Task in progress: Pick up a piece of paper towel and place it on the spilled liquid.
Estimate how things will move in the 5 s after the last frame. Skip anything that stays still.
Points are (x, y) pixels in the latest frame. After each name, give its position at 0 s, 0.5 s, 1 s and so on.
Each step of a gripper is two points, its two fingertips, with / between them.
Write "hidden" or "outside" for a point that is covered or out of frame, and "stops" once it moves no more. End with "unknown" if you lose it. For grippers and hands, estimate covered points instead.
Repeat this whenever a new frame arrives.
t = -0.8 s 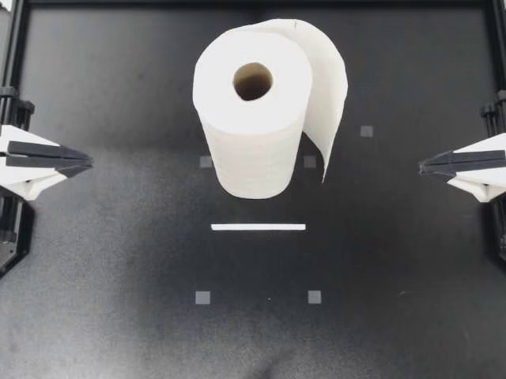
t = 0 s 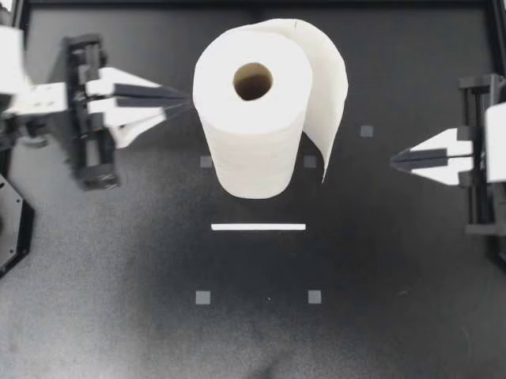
white paper towel sheet: (320, 92) (320, 91) (320, 91) (320, 92) (320, 92) (316, 96) (342, 121) (367, 146) (393, 153) (403, 113) (385, 109)
white paper towel roll: (253, 113) (252, 112) (251, 111) (250, 111) (250, 111) (249, 111) (249, 112) (248, 112) (248, 111) (242, 110) (256, 113)
left gripper: (191, 97)/(191, 103) (214, 82)/(214, 87) (226, 74)/(226, 79) (225, 74)/(225, 79) (225, 75)/(225, 80) (224, 75)/(223, 80) (224, 74)/(223, 79) (224, 73)/(223, 78) (224, 73)/(223, 77) (213, 71)/(213, 76) (208, 62)/(208, 67)
right gripper: (391, 164)/(391, 159) (378, 178)/(380, 173) (351, 175)/(372, 154) (319, 137)/(361, 114) (311, 112)/(351, 90) (327, 105)/(332, 102) (362, 141)/(367, 138) (398, 178)/(402, 174) (429, 160)/(432, 157) (446, 94)/(448, 88) (420, 77)/(420, 72)

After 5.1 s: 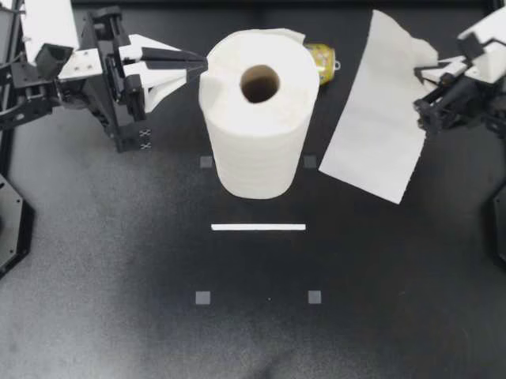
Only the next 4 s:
white paper towel sheet: (382, 108) (374, 103) (371, 86) stops
left gripper: (207, 60)/(207, 66) (176, 53)/(176, 58) (153, 52)/(153, 57) (150, 51)/(150, 56) (148, 50)/(148, 55) (142, 58)/(143, 63) (139, 78)/(139, 83) (143, 122)/(143, 128) (147, 122)/(147, 127)
right gripper: (414, 73)/(415, 69) (398, 35)/(400, 31) (376, 9)/(379, 6) (380, 8)/(385, 3) (384, 7)/(390, 1) (364, 36)/(376, 19) (346, 83)/(360, 60) (359, 152)/(358, 146) (357, 141)/(356, 135)

